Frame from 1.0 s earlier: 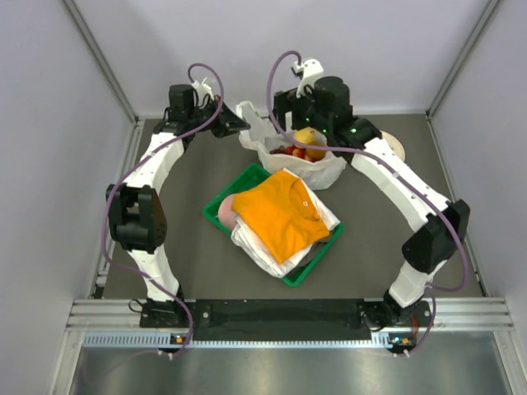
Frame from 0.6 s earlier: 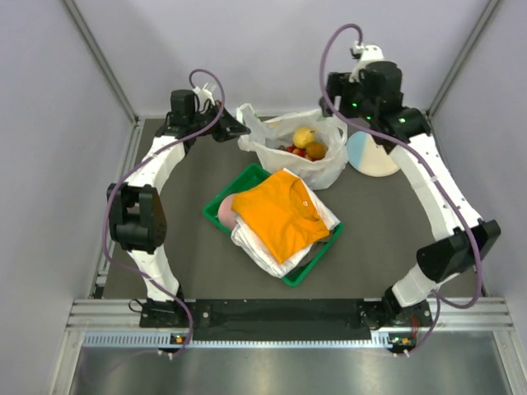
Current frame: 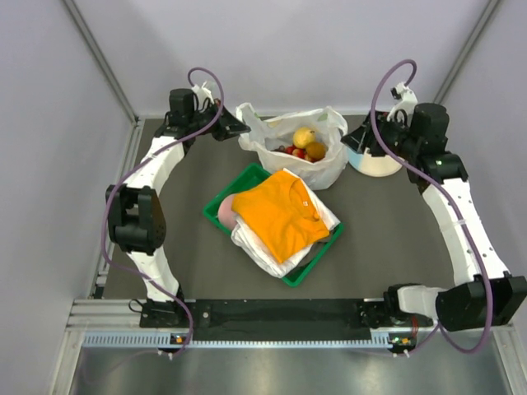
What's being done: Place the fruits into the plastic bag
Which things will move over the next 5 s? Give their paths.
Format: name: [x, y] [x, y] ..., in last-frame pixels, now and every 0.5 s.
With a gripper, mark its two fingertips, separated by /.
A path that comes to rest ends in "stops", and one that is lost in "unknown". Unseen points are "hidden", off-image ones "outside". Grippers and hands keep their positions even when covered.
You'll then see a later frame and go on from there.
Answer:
white plastic bag: [294, 148] [294, 148] [300, 134] [295, 131] [293, 128] [293, 126] [296, 126] stops
robot's left gripper: [250, 129]/[250, 129] [250, 128]/[250, 128] [249, 77]/[249, 77] [247, 63]/[247, 63] [243, 61]/[243, 61] [242, 70]/[242, 70] [236, 90]/[246, 78] [222, 87]/[237, 77] [181, 95]/[201, 84] [160, 132]/[182, 119] [155, 144]/[179, 132]
robot's right gripper: [343, 138]/[358, 138] [338, 138]/[348, 138] [355, 81]/[355, 81] [354, 94]/[354, 94] [355, 78]/[355, 78] [355, 85]/[355, 85] [345, 85]/[365, 89] [350, 89]/[375, 95] [365, 94]/[394, 99] [380, 132]/[408, 141] [385, 143]/[413, 154]

